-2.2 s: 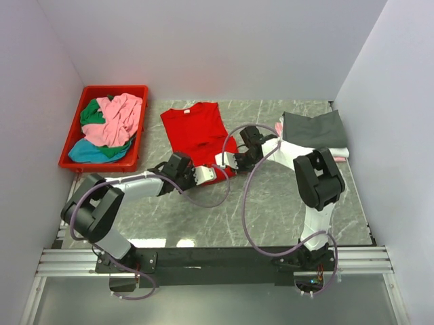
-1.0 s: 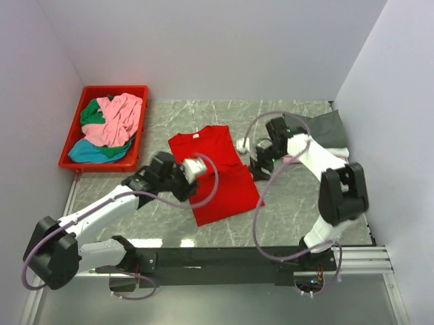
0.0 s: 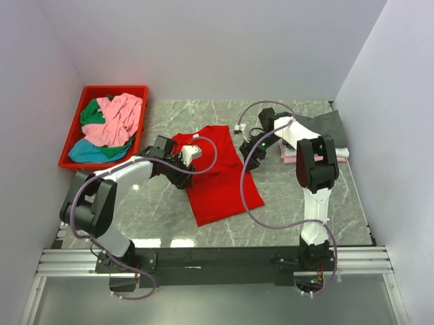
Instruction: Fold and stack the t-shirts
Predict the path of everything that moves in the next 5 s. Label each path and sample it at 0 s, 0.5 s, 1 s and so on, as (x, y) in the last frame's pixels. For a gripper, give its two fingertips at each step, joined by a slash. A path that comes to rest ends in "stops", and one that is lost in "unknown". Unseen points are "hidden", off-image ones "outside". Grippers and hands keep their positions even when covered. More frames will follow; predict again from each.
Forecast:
robot's left gripper: (186, 179)/(192, 186) (190, 186)/(191, 187) (192, 187)/(192, 187) (192, 187)/(192, 187) (192, 183)/(192, 183) (191, 182)/(191, 182) (188, 180)/(188, 180) (187, 174)/(187, 174) (186, 174)/(186, 174) (183, 172)/(184, 172) (167, 142)/(183, 159)
robot's right gripper: (245, 171)/(248, 163) (245, 170)/(248, 164) (244, 171)/(247, 166) (246, 170)/(246, 170) (246, 168)/(246, 168) (246, 163)/(246, 163) (245, 158)/(245, 158) (243, 151)/(243, 151) (243, 151)/(243, 151) (241, 150)/(241, 150) (244, 149)/(249, 140)

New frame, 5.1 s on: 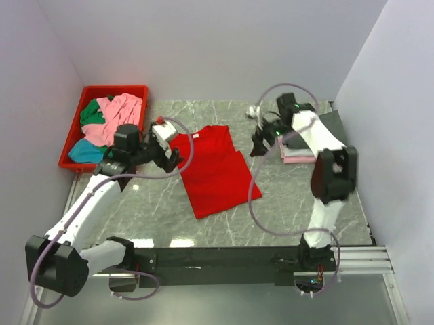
red t-shirt: (214, 171) (214, 171) (213, 171) (211, 170) (213, 187) (211, 172) (207, 167) (203, 165) (201, 163) (199, 161) (197, 160)
robot's left gripper: (172, 142)/(185, 159) (203, 207)/(204, 224) (199, 209)/(200, 215) (198, 213)/(198, 213) (205, 235)/(205, 236) (187, 183)/(187, 184) (173, 164)/(173, 164) (171, 163)/(171, 163) (166, 160)/(166, 161) (165, 159)/(165, 159) (131, 122)/(156, 127)
robot's right gripper: (250, 156)/(252, 142) (261, 198)/(254, 182) (259, 203)/(253, 186) (251, 194)/(251, 194) (259, 208)/(259, 208) (232, 151)/(232, 151) (219, 138)/(219, 138) (216, 137)/(216, 137) (212, 135)/(212, 135) (209, 133)/(209, 133) (213, 129)/(223, 122)

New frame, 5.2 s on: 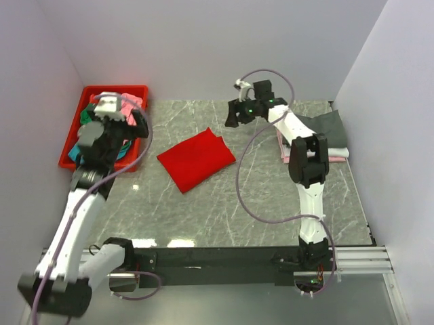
red t-shirt: (196, 160) (196, 160) (196, 162) (210, 157) (231, 149) (258, 139) (271, 130) (282, 124) (288, 120) (294, 117) (301, 119)
robot's left gripper: (120, 112)/(147, 114) (137, 159)/(159, 164) (141, 160)/(163, 167) (142, 160)/(163, 168) (142, 159)/(163, 169) stops
robot's right gripper: (224, 126)/(234, 121) (215, 149)/(227, 149) (214, 158)/(223, 159) (220, 166)/(220, 166) (256, 138)/(256, 138) (277, 127)/(278, 126) (291, 115)/(291, 115) (299, 108)/(300, 108) (308, 105)/(309, 104) (316, 103)/(317, 103) (325, 105)/(325, 105)

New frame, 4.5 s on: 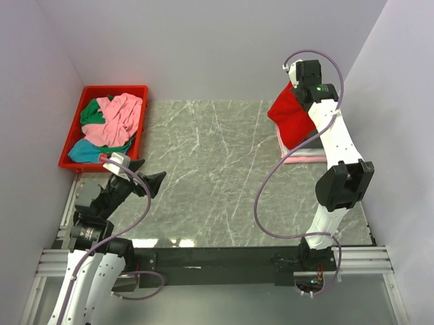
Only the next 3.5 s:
red t-shirt: (294, 117) (301, 119) (305, 123) (308, 127) (312, 128) stops
robot's left gripper: (145, 160)/(165, 171) (145, 160)/(165, 172) (145, 160)/(165, 171) (146, 160)/(166, 171) (147, 160)/(166, 171) (141, 160)/(163, 166) (126, 156)/(149, 150) (120, 158)/(144, 152)
robot's right gripper: (316, 103)/(316, 103) (324, 105)/(325, 105) (330, 113)/(331, 112) (333, 119)/(334, 119) (327, 134)/(345, 128) (297, 136)/(314, 129) (310, 139)/(334, 140) (317, 140)/(340, 147)

